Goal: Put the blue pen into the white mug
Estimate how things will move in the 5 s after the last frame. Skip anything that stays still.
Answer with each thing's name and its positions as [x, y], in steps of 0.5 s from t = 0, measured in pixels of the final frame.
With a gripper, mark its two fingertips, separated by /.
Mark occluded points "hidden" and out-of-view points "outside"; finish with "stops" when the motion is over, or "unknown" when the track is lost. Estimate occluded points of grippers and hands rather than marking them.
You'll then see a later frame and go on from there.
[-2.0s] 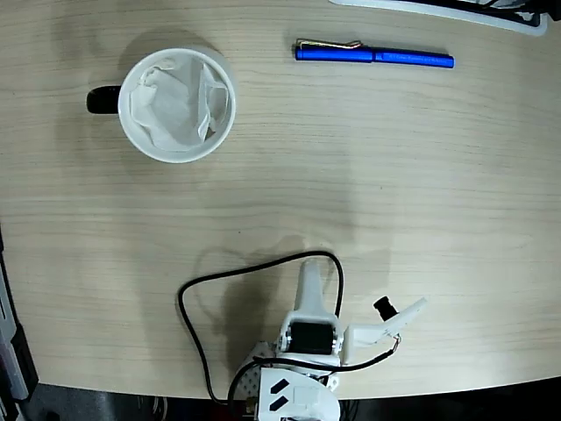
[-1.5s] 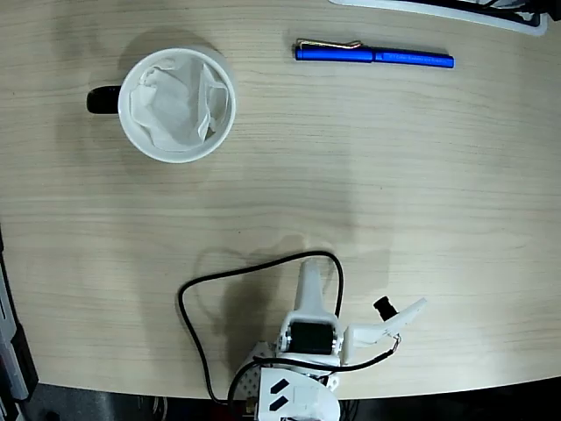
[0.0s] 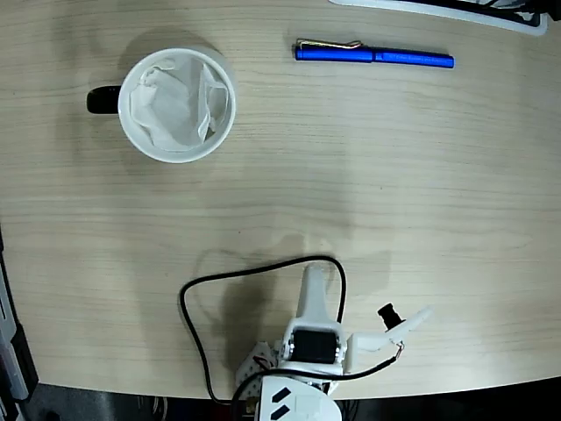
gripper: [313, 264]/[313, 264] [324, 275]/[324, 275] [359, 276]/[359, 276] [386, 243]/[386, 243] [405, 186]/[403, 181] [383, 139]/[383, 132] [361, 126]/[367, 107] [367, 106]/[375, 87] [364, 79]/[371, 59] [333, 68]/[341, 47] [331, 63]/[340, 42]

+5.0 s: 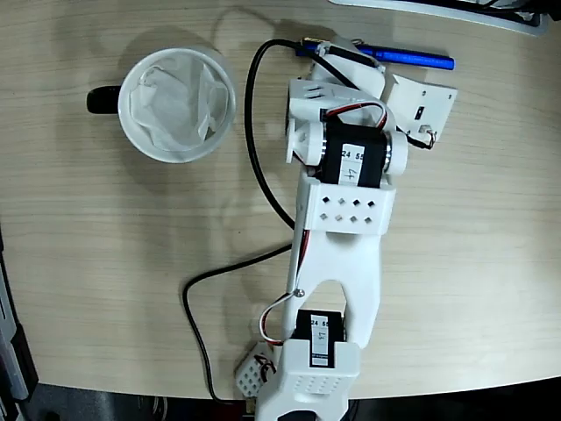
blue pen: [374, 54] [374, 54] [373, 57] [372, 63] [372, 63] [372, 61] [373, 58] [352, 63] [307, 79] [276, 100] [257, 104]
gripper: [330, 64]/[339, 44] [332, 57]/[341, 37] [332, 54]/[340, 36] [331, 55]/[335, 47] [331, 55]/[335, 47] [343, 48]/[348, 40] [336, 49]/[340, 40] [322, 65]/[326, 56] [273, 93]/[276, 84] [243, 125]/[244, 117] [223, 137]/[224, 131]

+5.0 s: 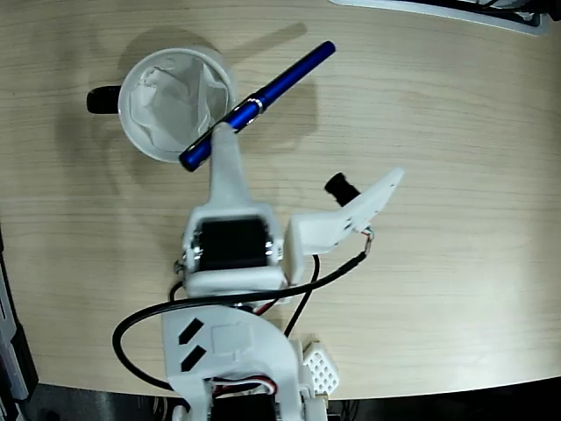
blue pen: [256, 104] [195, 132] [143, 166] [139, 174] [135, 179] [139, 150] [141, 131] stops
gripper: [217, 141]/[218, 135] [159, 185]/[158, 181] [108, 227]/[105, 225] [92, 237]/[90, 234] [108, 222]/[109, 217] [124, 192]/[125, 186] [123, 172]/[132, 146] [184, 196]/[184, 196] [318, 210]/[318, 210] [307, 230]/[307, 230] [299, 253]/[299, 253]

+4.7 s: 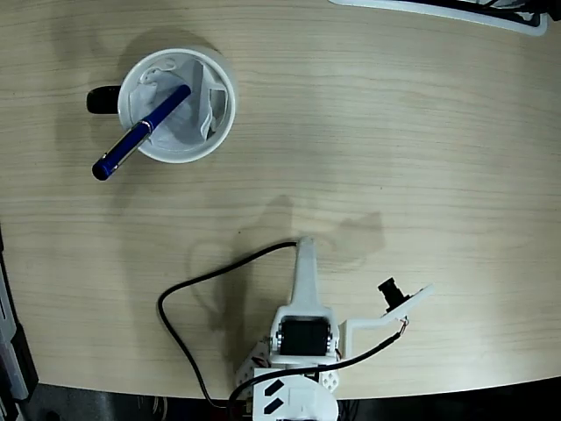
gripper: [306, 240]/[306, 240] [299, 255]/[299, 255] stops

